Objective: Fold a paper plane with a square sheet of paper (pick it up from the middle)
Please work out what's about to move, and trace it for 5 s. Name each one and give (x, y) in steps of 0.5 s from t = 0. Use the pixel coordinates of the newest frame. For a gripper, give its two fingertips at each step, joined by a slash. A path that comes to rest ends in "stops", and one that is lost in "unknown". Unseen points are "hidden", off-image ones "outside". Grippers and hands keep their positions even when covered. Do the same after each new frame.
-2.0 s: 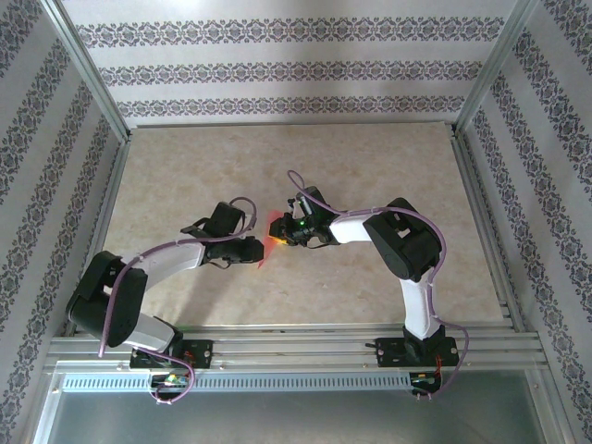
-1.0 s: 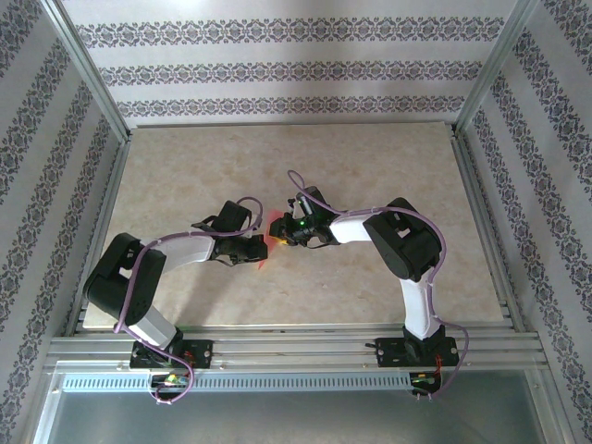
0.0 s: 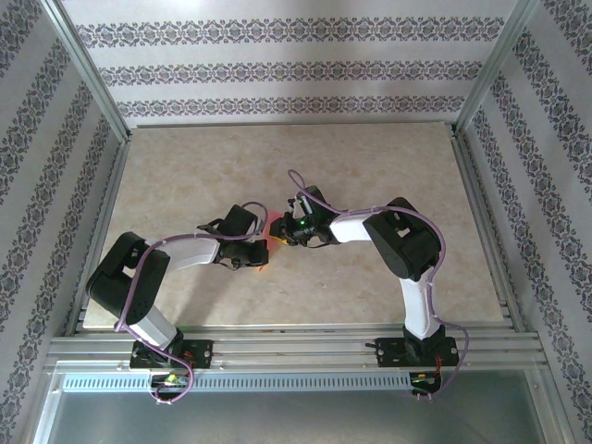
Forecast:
robot's left gripper: (266, 261)/(266, 261) (262, 268)/(262, 268) (261, 269)/(262, 269) (262, 269)/(262, 269) (265, 265)/(266, 265) (265, 265)/(267, 265) (263, 269)/(264, 269) (263, 271)/(264, 271) (259, 282)/(260, 282) (266, 256)/(267, 256) (266, 257)/(267, 257)
robot's right gripper: (269, 235)/(274, 238) (269, 235)/(274, 238) (271, 236)/(274, 238) (270, 228)/(274, 229) (268, 244)/(270, 245) stops

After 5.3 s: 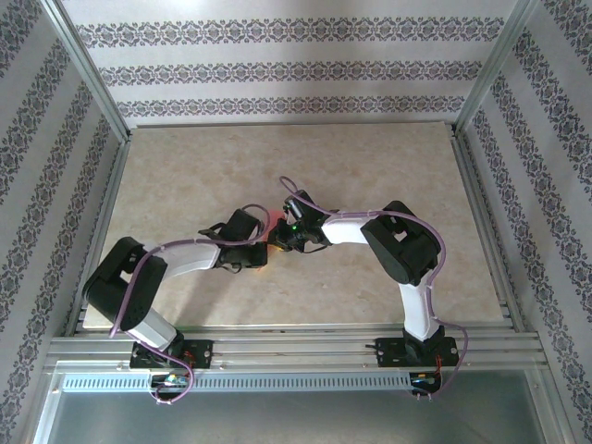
robot's left gripper: (264, 261)/(265, 261) (258, 266)/(258, 266) (266, 251)/(267, 251) (264, 255)/(264, 254) (266, 255)/(266, 255) (267, 255)/(268, 255) (268, 237)/(269, 237) stops
robot's right gripper: (270, 243)/(272, 244) (269, 243)/(271, 244) (268, 242)/(270, 243) (275, 219)/(277, 221) (269, 219)/(272, 220) (269, 221)/(272, 223) (270, 222)/(272, 223) (275, 216)/(278, 218) (273, 229)/(273, 229) (288, 209)/(288, 209) (289, 199)/(290, 199)

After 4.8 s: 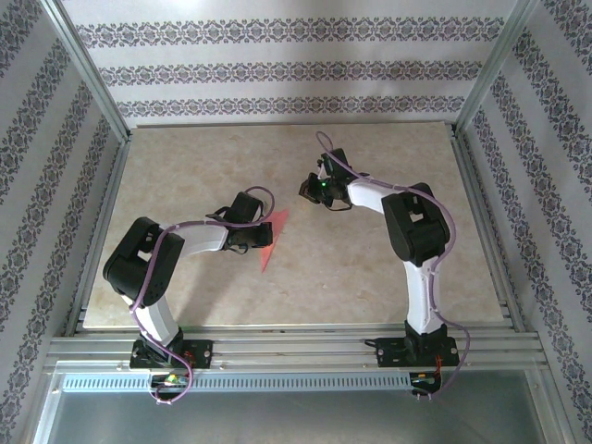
red folded paper plane: (272, 233) (272, 233) (274, 232) (274, 232) (273, 231) (272, 232) (271, 233) (271, 234) (275, 233) (266, 216) (268, 228)
robot's left gripper: (269, 240)/(270, 240) (270, 240)/(270, 240) (271, 239)/(271, 239) (271, 240)/(272, 240) (232, 222)/(248, 218) (186, 236)/(214, 224) (183, 236)/(211, 223) (183, 236)/(211, 222) (183, 236)/(211, 223) (195, 236)/(220, 223) (222, 238)/(245, 226)
robot's right gripper: (300, 194)/(301, 194) (276, 222)/(277, 222) (287, 208)/(288, 208) (298, 192)/(302, 193) (293, 215)/(307, 220) (265, 222)/(285, 222) (260, 225)/(279, 223) (269, 230)/(281, 227) (286, 230)/(286, 230) (278, 211)/(278, 211) (280, 225)/(280, 225)

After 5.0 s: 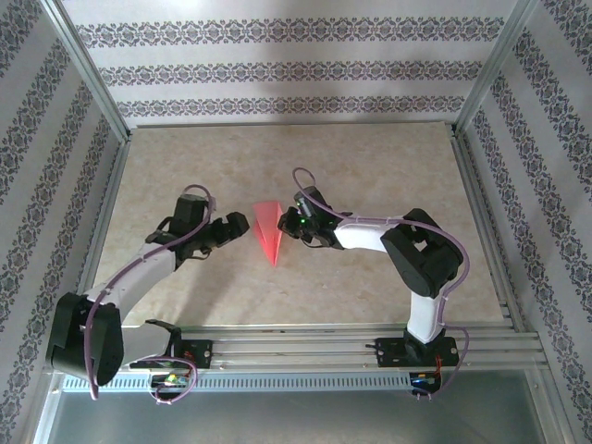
robot's left gripper: (223, 238)/(246, 226) (258, 239)/(272, 231) (264, 237)/(278, 230) (263, 239)/(280, 230) (265, 235)/(282, 227) (262, 238)/(280, 231) (268, 244)/(283, 239) (271, 251)/(283, 248) (273, 248)/(284, 246) (275, 245)/(281, 244) (273, 246)/(274, 246)
robot's right gripper: (280, 225)/(281, 225) (283, 227)/(284, 228) (285, 228)/(285, 228) (291, 233)/(292, 234) (291, 232)/(292, 232) (289, 232)/(290, 232) (289, 232)/(289, 232) (289, 232)/(289, 232) (289, 230)/(290, 231) (289, 230)/(289, 231) (291, 228)/(295, 233)

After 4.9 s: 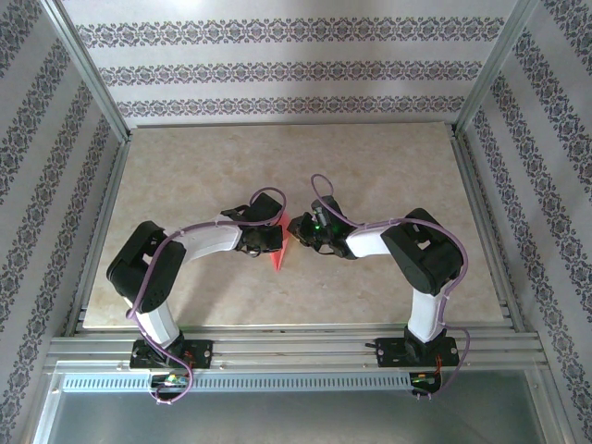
red folded paper plane: (276, 235) (265, 238) (261, 239) (259, 240) (266, 226) (275, 208) (283, 190) stops
robot's left gripper: (275, 246)/(276, 246) (257, 248)/(259, 248) (255, 250)/(260, 251) (256, 250)/(258, 251) (264, 225)/(265, 225) (283, 197)/(284, 197) (281, 198)/(282, 198) (276, 201)/(285, 201) (275, 202)/(285, 202) (273, 196)/(288, 195) (246, 178)/(270, 175)
robot's right gripper: (289, 228)/(292, 231) (308, 215)/(314, 221) (310, 218)/(316, 223) (310, 218)/(316, 223) (318, 207)/(331, 217) (348, 197)/(375, 206) (350, 206)/(378, 215) (350, 207)/(378, 216) (350, 208)/(377, 218) (350, 208)/(378, 218) (364, 187)/(394, 196)

